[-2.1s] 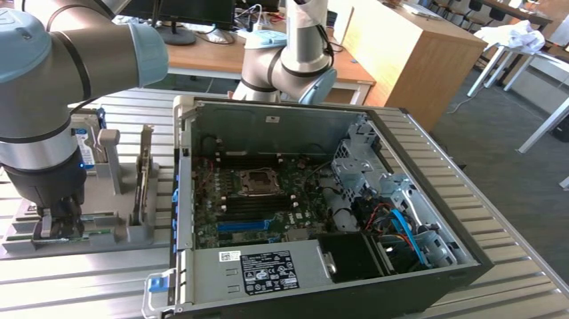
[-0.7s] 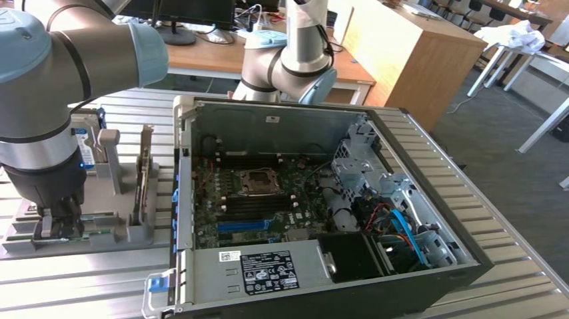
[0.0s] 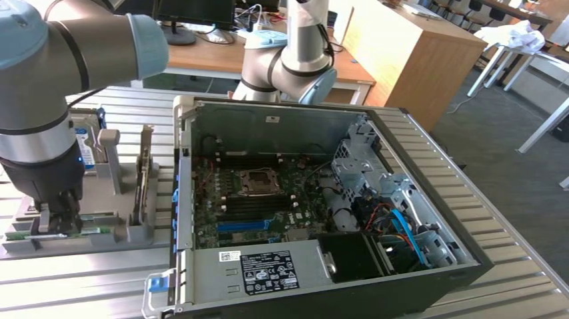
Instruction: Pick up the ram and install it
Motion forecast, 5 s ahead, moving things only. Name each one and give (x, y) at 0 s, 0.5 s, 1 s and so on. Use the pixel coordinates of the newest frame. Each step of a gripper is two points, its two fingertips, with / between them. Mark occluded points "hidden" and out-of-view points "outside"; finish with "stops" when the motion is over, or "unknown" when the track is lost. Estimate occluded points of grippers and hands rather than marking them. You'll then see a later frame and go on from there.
green RAM stick: (57, 236) (55, 231) (52, 226) (50, 220) (48, 214) (44, 205) (40, 195) (36, 185) (33, 177) (30, 169) (26, 161)
gripper: (74, 230)/(74, 231) (72, 226)/(72, 227) (71, 222)/(70, 222) (68, 216)/(68, 217) (65, 209)/(65, 210) (62, 200)/(61, 201) (58, 190)/(57, 191) (54, 181)/(54, 182) (50, 171)/(50, 172) (47, 163)/(46, 163) (43, 154)/(43, 155)

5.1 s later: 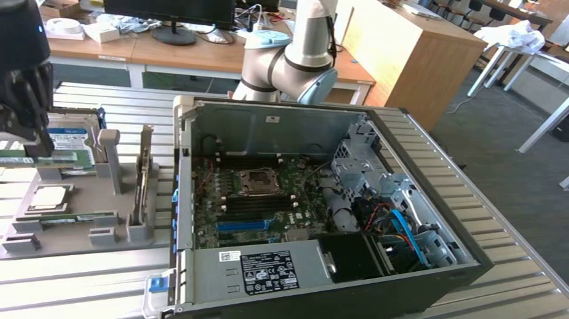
green RAM stick: (26, 159) (22, 150) (19, 141) (16, 134) (13, 129) (12, 128) (16, 128) (23, 129) (35, 129) (49, 130) (64, 130)
gripper: (43, 152)/(42, 153) (39, 144)/(38, 144) (35, 135)/(35, 136) (32, 128)/(32, 128) (30, 122)/(30, 123) (30, 122)/(30, 123) (33, 122)/(33, 123) (41, 122)/(41, 123) (54, 123)/(53, 124) (70, 123)/(69, 124) (86, 124)/(86, 125)

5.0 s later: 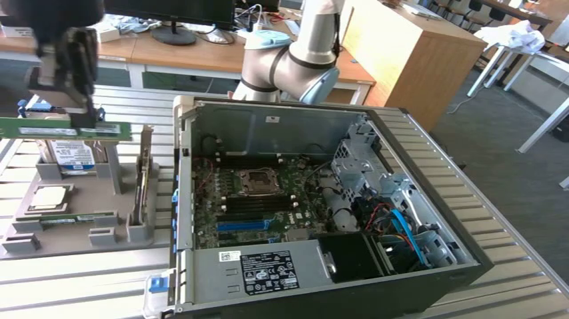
green RAM stick: (64, 130) (81, 131) (97, 131) (114, 131) (130, 132) (147, 132) (162, 133) (175, 133) (188, 133) (201, 134) (214, 134)
gripper: (86, 124)/(86, 125) (103, 125)/(102, 125) (119, 125)/(118, 126) (134, 126)/(134, 126) (150, 126)/(149, 127) (164, 127)/(164, 128) (179, 127)/(179, 128) (192, 128)/(192, 129) (205, 128)/(205, 129) (218, 129)/(218, 130) (231, 129)/(231, 130)

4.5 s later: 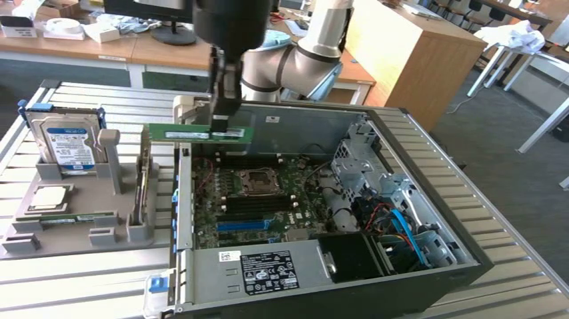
green RAM stick: (201, 134) (214, 134) (227, 135) (239, 135) (252, 136) (264, 136) (273, 137) (276, 137) (280, 137) stops
gripper: (218, 129)/(218, 130) (231, 129)/(231, 130) (245, 130)/(245, 131) (258, 130)/(258, 131) (270, 131)/(271, 132) (281, 131)/(281, 132) (290, 132)/(290, 132) (297, 132)/(297, 133) stops

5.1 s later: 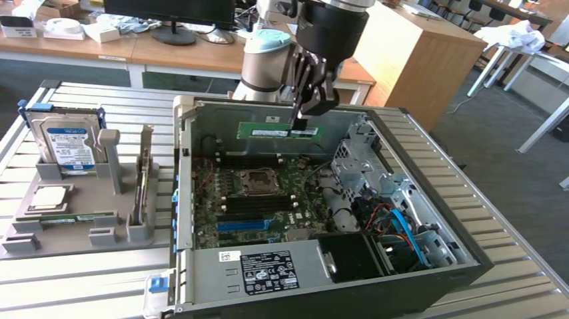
green RAM stick: (279, 132) (279, 130) (278, 129) (278, 131) (277, 135) (276, 139) (275, 143) (274, 150) (273, 153) stops
gripper: (296, 127)/(296, 128) (295, 125)/(295, 125) (295, 125)/(295, 125) (294, 127)/(294, 128) (293, 131)/(293, 132) (292, 135)/(292, 135) (291, 138)/(291, 138) (288, 146)/(289, 146) (287, 149)/(288, 150) (287, 152)/(287, 152) (286, 154)/(286, 155)

